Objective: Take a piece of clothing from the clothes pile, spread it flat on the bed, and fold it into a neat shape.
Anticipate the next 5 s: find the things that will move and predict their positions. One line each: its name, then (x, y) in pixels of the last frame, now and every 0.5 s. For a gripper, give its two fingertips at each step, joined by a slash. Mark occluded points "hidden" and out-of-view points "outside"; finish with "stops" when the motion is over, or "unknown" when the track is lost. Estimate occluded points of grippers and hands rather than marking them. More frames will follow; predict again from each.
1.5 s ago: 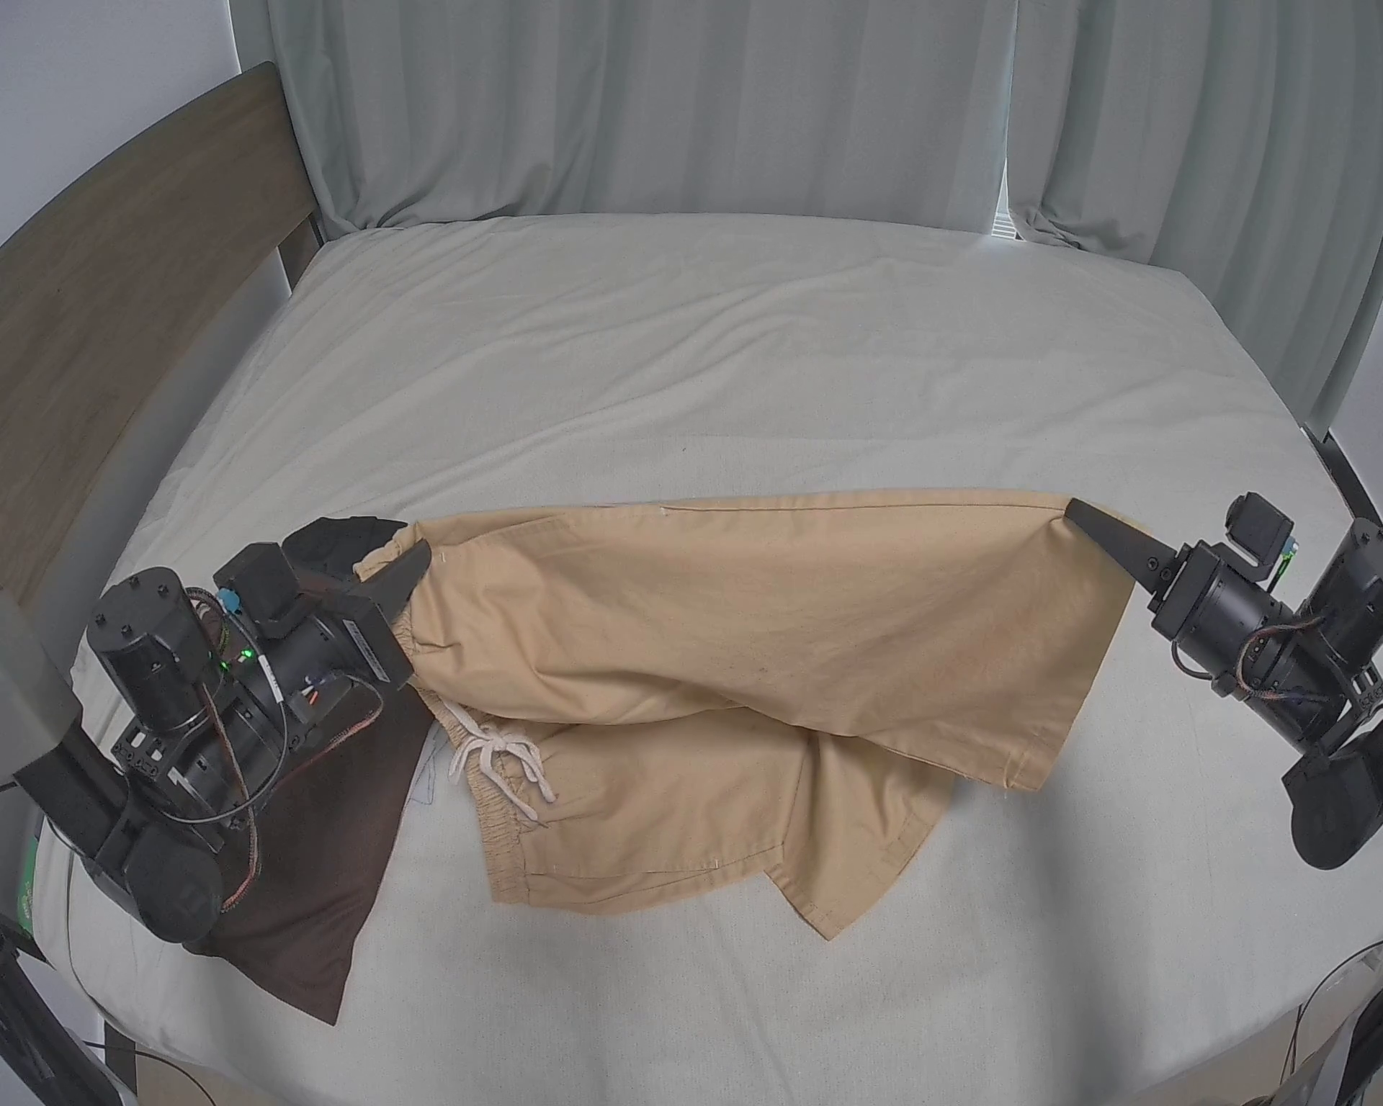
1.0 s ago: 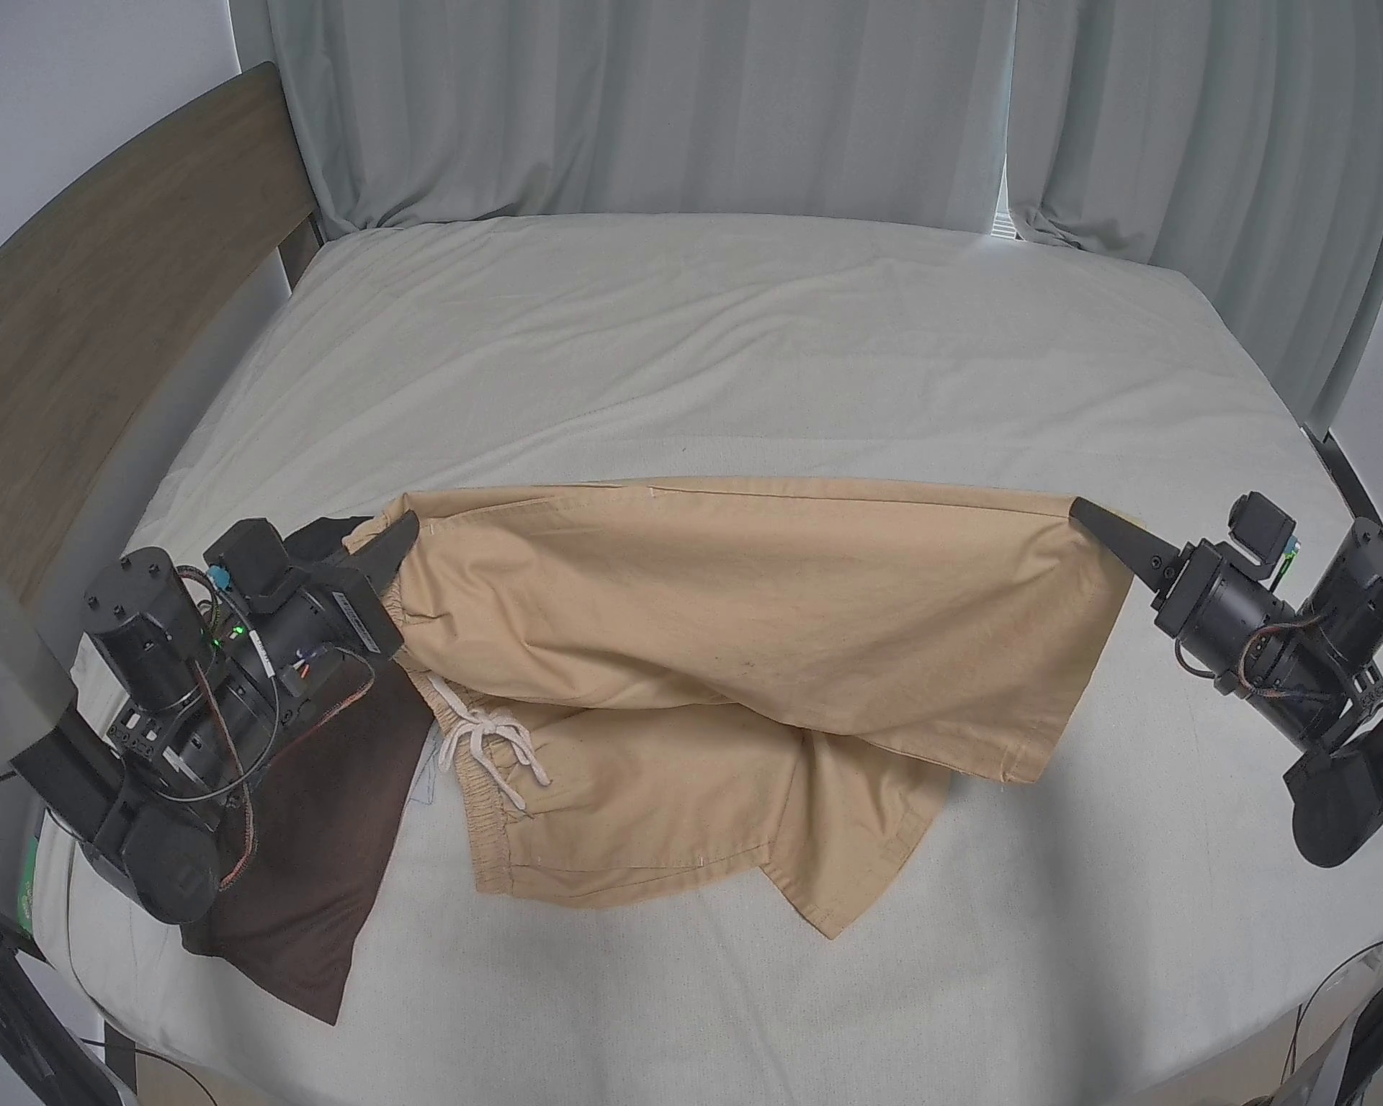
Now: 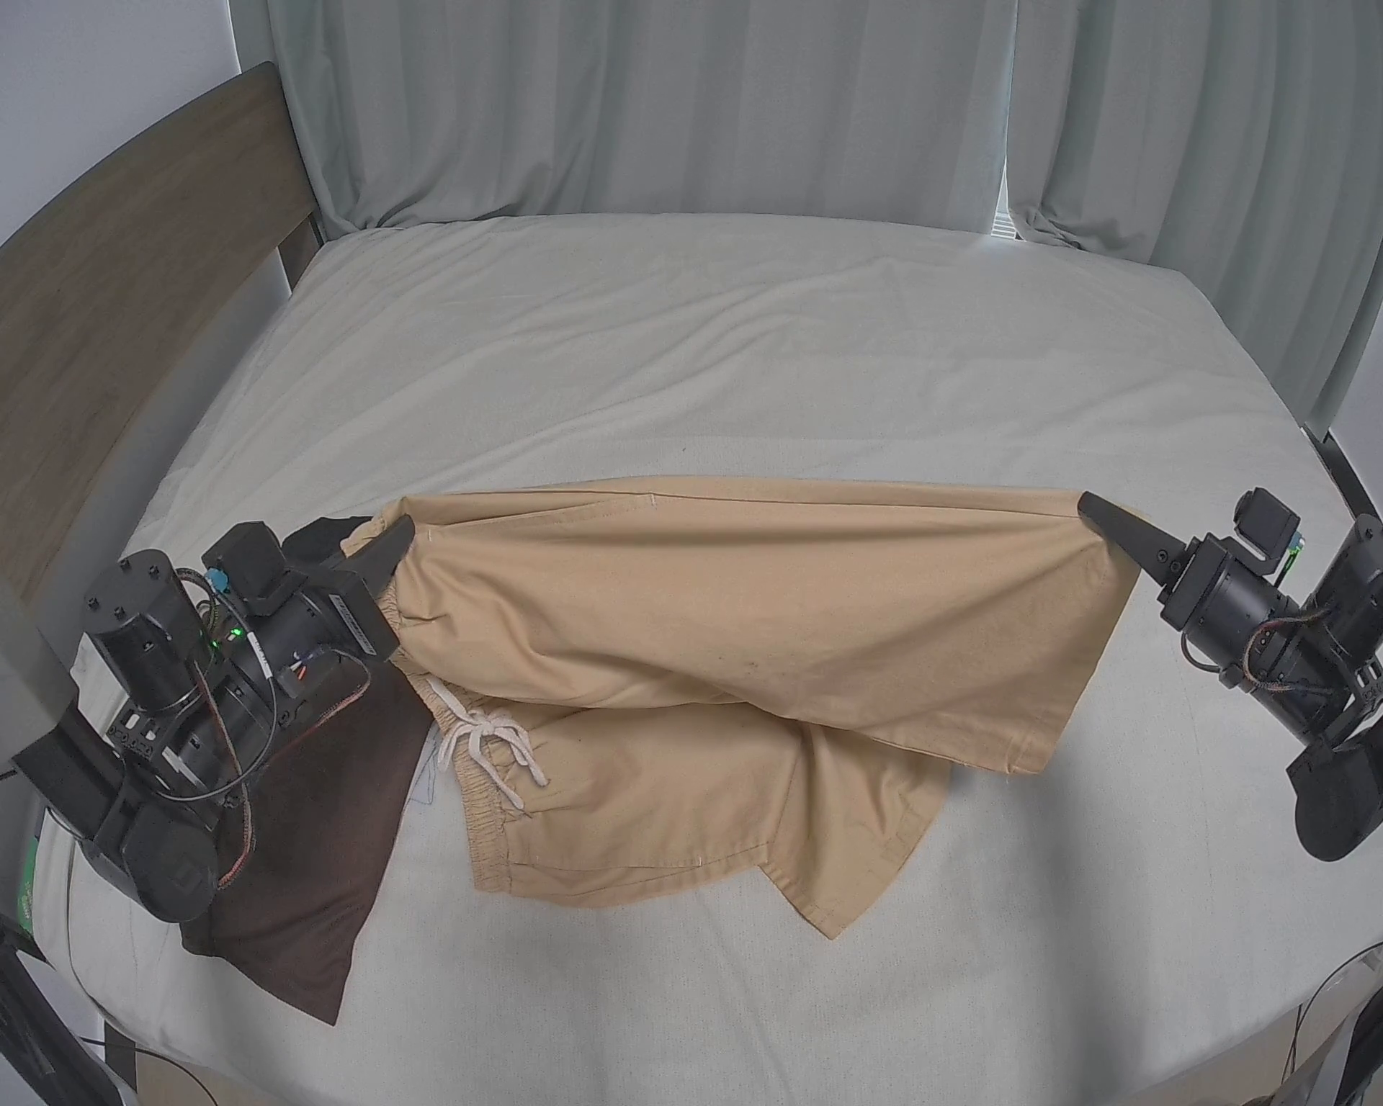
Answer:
tan drawstring shorts: (754, 659) (751, 657) (748, 656) (742, 650) (728, 643) (718, 639) (716, 637) (712, 636) (694, 657) (686, 670) (688, 677)
robot's left gripper: (394, 527)/(399, 527) (393, 528)/(399, 527) (392, 529)/(398, 529) (391, 505)/(396, 504) (404, 476)/(409, 474) (405, 467)/(410, 465) (423, 459)/(427, 456) (433, 453)/(436, 450) (443, 452)/(446, 449) (452, 468)/(455, 466) (427, 520)/(480, 481)
robot's right gripper: (1093, 495)/(1094, 496) (1092, 497)/(1093, 498) (1087, 501)/(1089, 502) (1075, 478)/(1077, 479) (1039, 451)/(1041, 452) (1017, 433)/(1019, 434) (1001, 428)/(1004, 428) (987, 421)/(989, 421) (970, 418)/(971, 419) (962, 438)/(964, 438) (960, 483)/(962, 484)

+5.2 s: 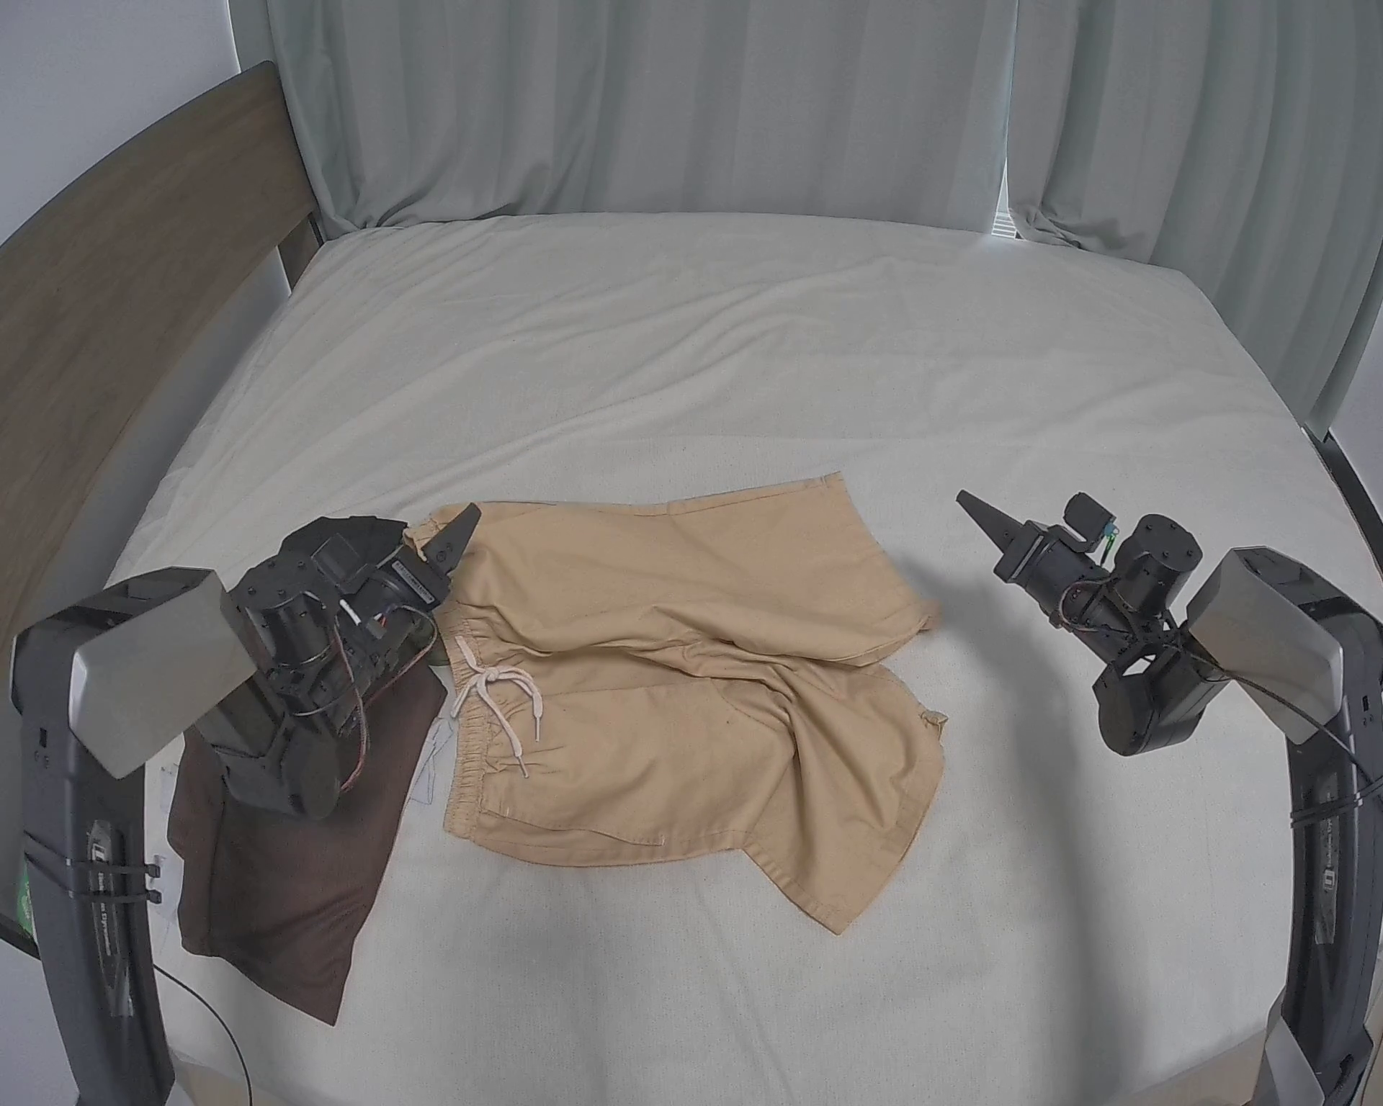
robot's left gripper: (420, 554)/(476, 515) (381, 595)/(443, 557) (348, 664)/(415, 644) (362, 756)/(443, 769) (377, 788)/(457, 802) (379, 788)/(460, 803) (381, 789)/(462, 804) stops
robot's right gripper: (963, 494)/(965, 495) (951, 540)/(991, 546) (986, 627)/(1026, 624) (981, 704)/(1024, 701) (948, 713)/(991, 735) (899, 738)/(947, 761) (870, 701)/(914, 739) (904, 660)/(944, 703) (920, 698)/(925, 703) (939, 662)/(941, 664) (937, 638)/(939, 640)

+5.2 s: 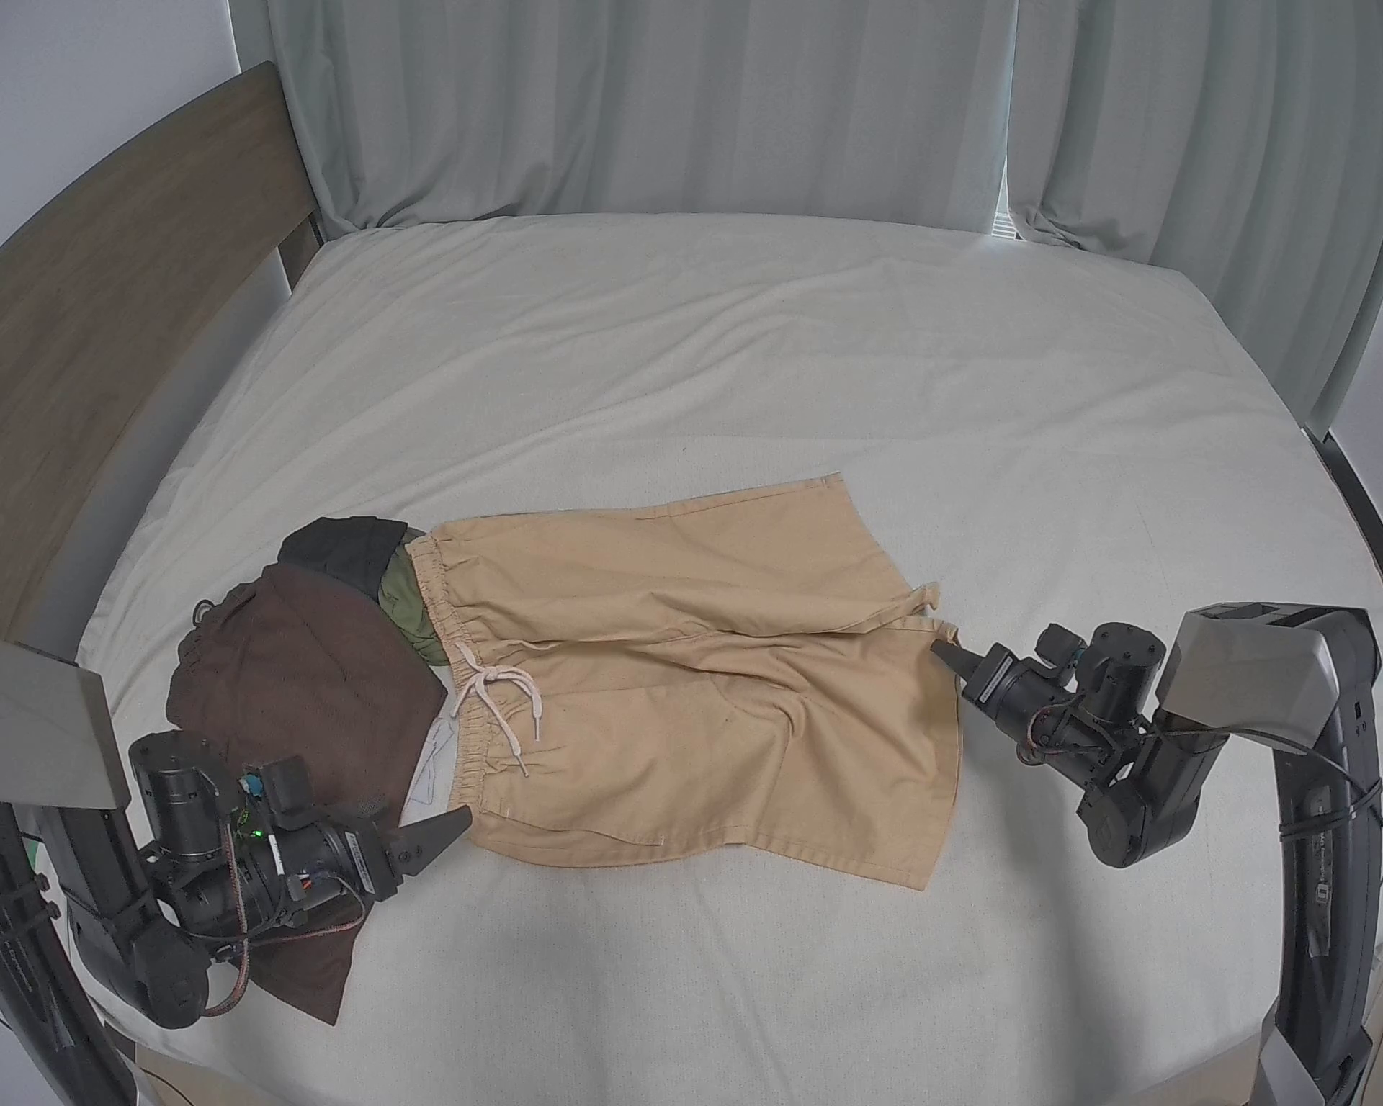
robot's left gripper: (386, 800)/(467, 817) (388, 808)/(469, 824) (397, 834)/(477, 847) (410, 827)/(485, 819) (429, 827)/(498, 799) (448, 832)/(517, 805) (465, 820)/(497, 807) (474, 812)/(479, 810) stops
robot's right gripper: (937, 641)/(942, 646) (935, 596)/(986, 626) (876, 665)/(936, 665) (871, 666)/(931, 663) (873, 666)/(933, 663) (871, 666)/(931, 664) (873, 677)/(933, 674) (881, 778)/(947, 757) (895, 870)/(960, 845) (886, 878)/(950, 861) (864, 865)/(926, 854)

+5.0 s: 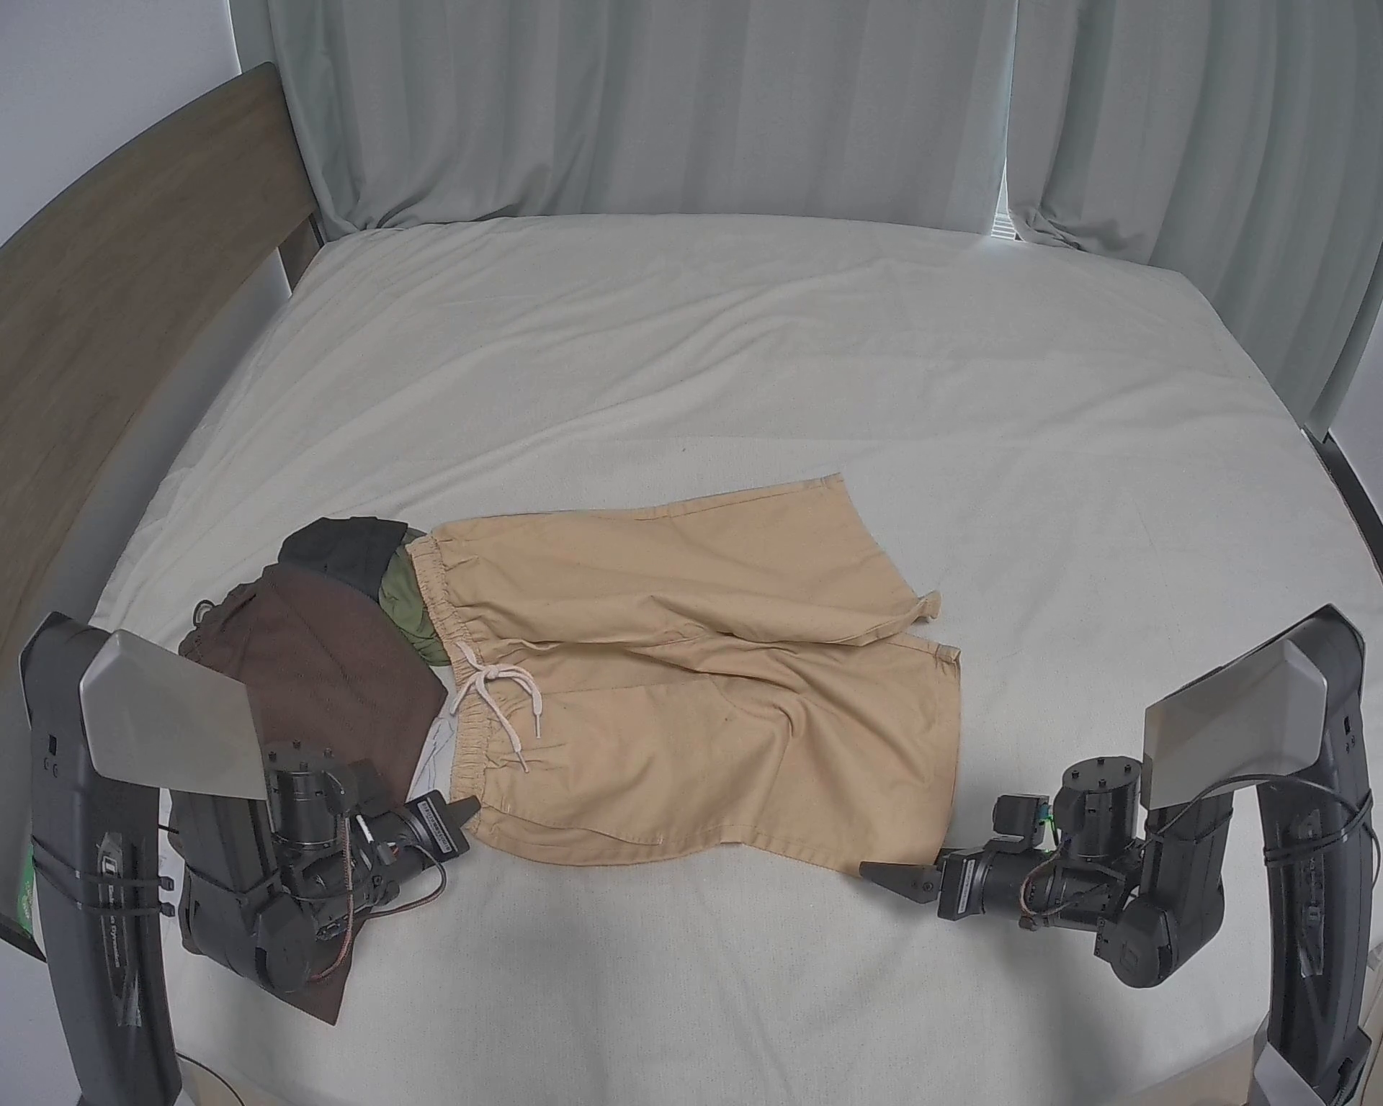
tan drawstring shorts: (694, 680) (694, 680) (691, 683) (691, 706) (689, 730) (691, 743) (691, 754) stops
robot's left gripper: (472, 807)/(477, 804) (470, 806)/(476, 803) (461, 808)/(466, 806) (434, 827)/(439, 825) (415, 871)/(421, 869) (421, 891)/(427, 890) (427, 931)/(433, 931) (417, 915)/(441, 915) (402, 921)/(482, 917) (417, 935)/(483, 933) (443, 939)/(449, 938)
robot's right gripper: (864, 865)/(926, 854) (896, 863)/(900, 862) (905, 872)/(909, 871) (941, 888)/(945, 888) (971, 901)/(975, 900) (988, 918)/(992, 917) (995, 942)/(999, 940) (981, 938)/(1009, 924) (966, 939)/(1025, 911) (965, 940)/(1025, 913) (955, 957)/(1014, 928)

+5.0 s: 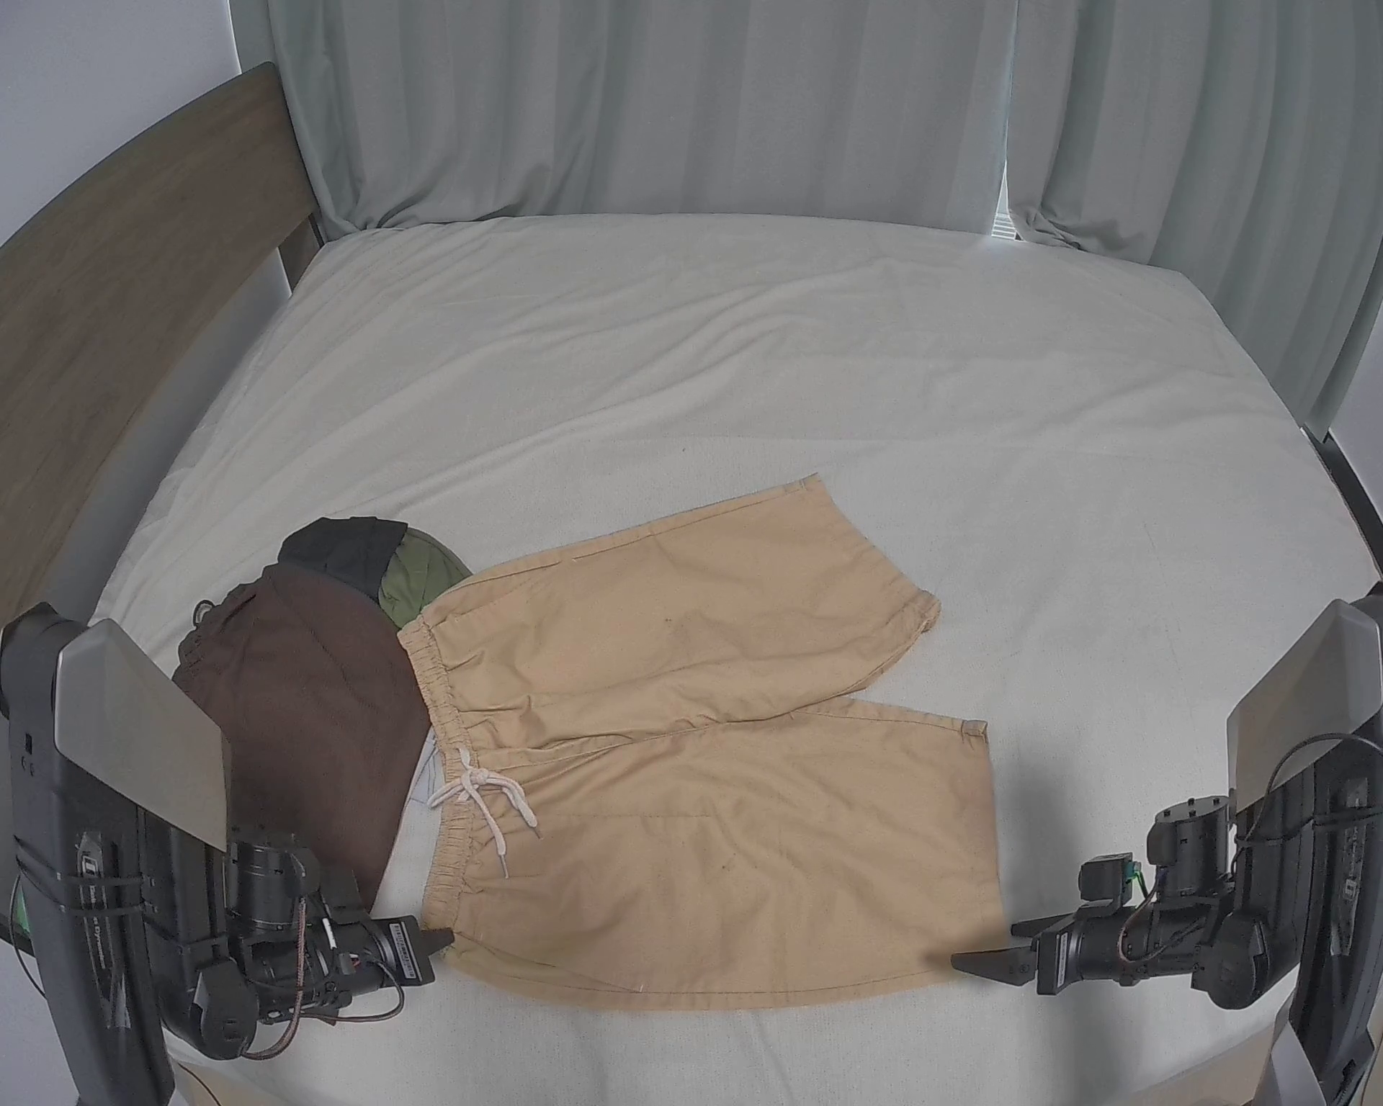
tan drawstring shorts: (691, 765) (692, 762) (693, 760) (695, 756) (699, 751) (701, 747) (704, 734) (701, 718) (695, 706) (688, 694) (683, 677)
robot's left gripper: (443, 939)/(449, 938) (437, 936)/(443, 935) (436, 930)/(442, 929) (438, 890)/(444, 890) (466, 867)/(473, 867) (467, 848)/(474, 849) (456, 815)/(462, 815) (453, 793)/(459, 792) (447, 763)/(453, 762) (423, 737)/(429, 736) (418, 731)/(424, 729)
robot's right gripper: (955, 957)/(1014, 928) (961, 963)/(989, 948) (974, 957)/(978, 955) (982, 922)/(985, 920) (965, 904)/(968, 902) (964, 895)/(967, 893) (984, 859)/(987, 856) (995, 815)/(997, 813) (989, 755)/(992, 753) (992, 752)/(994, 749) (993, 720)/(996, 717)

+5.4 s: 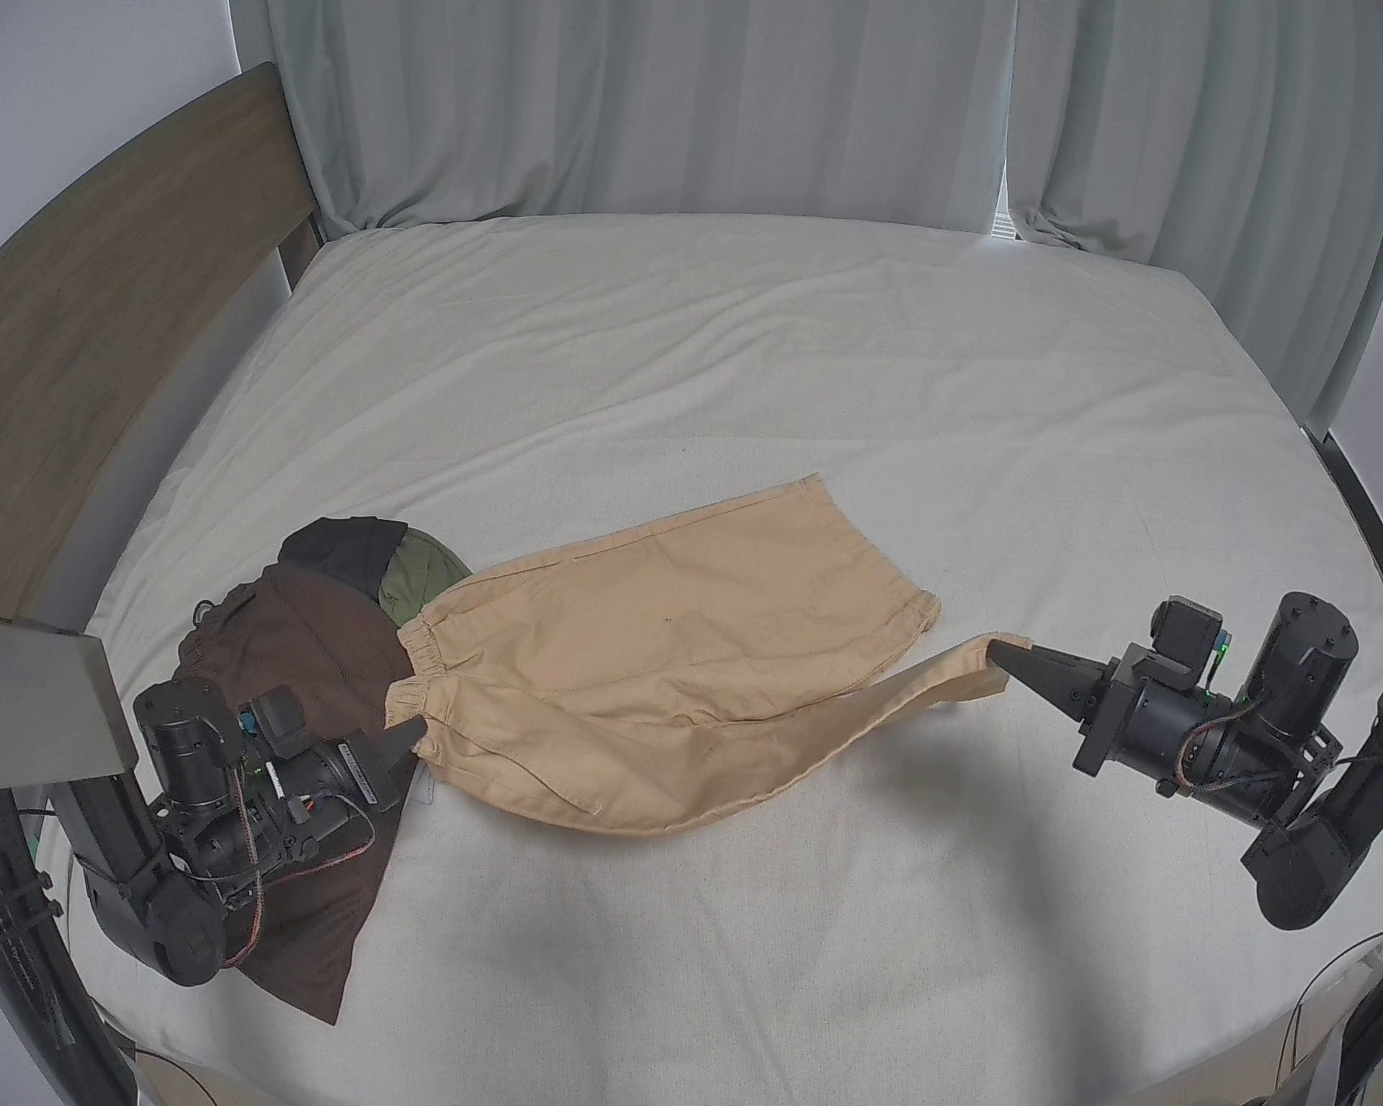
tan drawstring shorts: (678, 663) (694, 644) (691, 640) (689, 636) (688, 632) (688, 624) (688, 619) (684, 623) (677, 630) stops
robot's left gripper: (417, 727)/(423, 726) (397, 720)/(403, 718) (385, 699)/(390, 697) (391, 698)/(396, 695) (402, 704)/(407, 701) (400, 693)/(404, 690) (401, 680)/(406, 676) (410, 664)/(414, 661) (405, 673)/(423, 658) (355, 650)/(406, 597) (348, 619)/(400, 563)
robot's right gripper: (993, 644)/(996, 643) (968, 576)/(971, 575) (937, 520)/(939, 520) (918, 488)/(920, 488) (912, 464)/(915, 464) (893, 442)/(896, 442) (880, 430)/(882, 431) (866, 446)/(869, 447) (845, 449)/(871, 452) (832, 473)/(887, 476) (840, 537)/(903, 543)

